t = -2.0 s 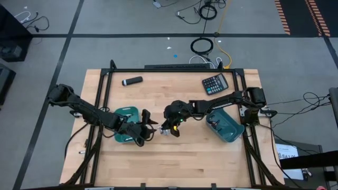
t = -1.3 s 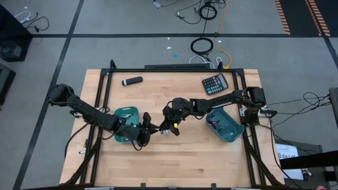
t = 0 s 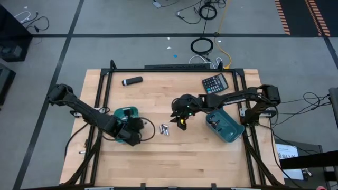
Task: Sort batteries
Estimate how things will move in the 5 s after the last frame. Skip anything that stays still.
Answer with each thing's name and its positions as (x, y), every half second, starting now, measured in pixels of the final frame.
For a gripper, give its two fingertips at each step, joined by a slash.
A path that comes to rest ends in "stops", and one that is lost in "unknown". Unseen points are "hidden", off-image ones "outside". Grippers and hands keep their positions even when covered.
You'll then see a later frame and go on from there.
robot's left gripper: (142, 123)/(143, 125) (126, 125)/(127, 128) (133, 121)/(136, 129) (150, 122)/(152, 129) (159, 127)/(160, 136) (160, 123)/(161, 133) (161, 123)/(163, 134) (161, 125)/(162, 135) (160, 126)/(161, 133) (146, 120)/(148, 128) (130, 119)/(133, 127)
robot's right gripper: (169, 121)/(170, 117) (177, 125)/(178, 120) (178, 128)/(179, 123) (180, 129)/(182, 124) (181, 131)/(182, 126) (181, 132)/(183, 127) stops

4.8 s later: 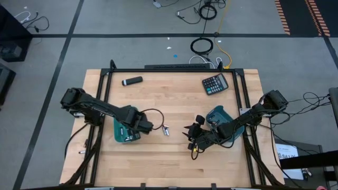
silver battery: (167, 132) (167, 132) (167, 132) (167, 132) hidden hidden hidden hidden hidden (177, 128) (180, 127)
robot's left gripper: (131, 120)/(133, 128) (127, 116)/(131, 127) (129, 115)/(134, 128) (146, 116)/(149, 128) (159, 124)/(162, 137) (161, 125)/(163, 137) (162, 124)/(166, 135) (163, 123)/(167, 133) (165, 125)/(167, 132) (161, 125)/(163, 132) (154, 123)/(156, 131)

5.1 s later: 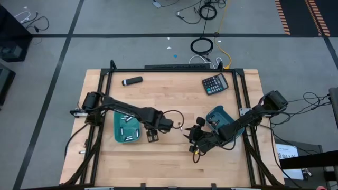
silver battery: (181, 127) (184, 125) (186, 124) hidden hidden hidden hidden hidden hidden hidden (164, 128)
robot's left gripper: (150, 123)/(152, 130) (135, 121)/(136, 129) (134, 117)/(135, 128) (138, 113)/(142, 125) (151, 117)/(154, 128) (157, 118)/(159, 129) (158, 115)/(161, 126) (159, 119)/(161, 130) (162, 121)/(163, 131) (164, 123)/(164, 131) (165, 125)/(165, 130)
robot's right gripper: (183, 134)/(184, 129) (182, 135)/(183, 131) (182, 136)/(183, 131) (182, 128)/(183, 123) (193, 121)/(194, 118) (193, 124)/(195, 121) (193, 122)/(194, 120) (176, 124)/(176, 123) (167, 129)/(167, 129) stops

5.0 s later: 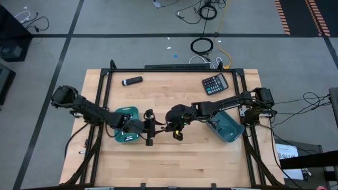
robot's left gripper: (165, 125)/(165, 130) (165, 129)/(165, 131) (159, 132)/(159, 134) (133, 128)/(133, 130) (123, 122)/(125, 129) (125, 118)/(129, 127) (136, 118)/(140, 127) (151, 120)/(152, 129) (162, 120)/(161, 127) (163, 124)/(163, 126) (161, 124)/(161, 124)
robot's right gripper: (165, 130)/(165, 129) (165, 131)/(165, 130) (168, 131)/(168, 125) (172, 129)/(173, 123) (173, 131)/(173, 125) (168, 126)/(169, 121) (169, 125)/(169, 125) (166, 123)/(166, 122) (163, 127)/(163, 127) (162, 126)/(162, 125) (167, 125)/(167, 125)

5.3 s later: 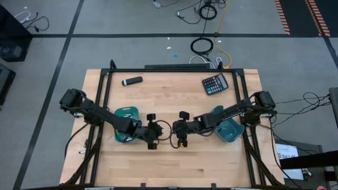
robot's left gripper: (163, 128)/(163, 132) (170, 129)/(170, 135) (171, 131)/(171, 133) (162, 127)/(162, 128) (133, 125)/(133, 125) (126, 121)/(129, 129) (136, 122)/(136, 130) (137, 115)/(136, 119) (138, 110)/(138, 110) (138, 108)/(138, 108) (137, 107)/(137, 107)
robot's right gripper: (172, 133)/(173, 129) (176, 139)/(176, 133) (181, 139)/(182, 134) (184, 139)/(185, 134) (184, 140)/(185, 135) (187, 136)/(189, 131) (204, 119)/(206, 114) (214, 105)/(214, 105) (218, 100)/(218, 100) (221, 97)/(221, 97) (219, 96)/(219, 96)

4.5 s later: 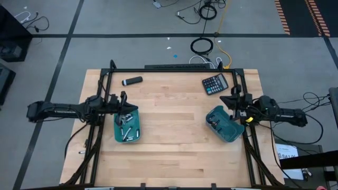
robot's right gripper: (221, 97)/(221, 97) (219, 96)/(219, 96) (218, 90)/(218, 90) (216, 92)/(216, 92) stops

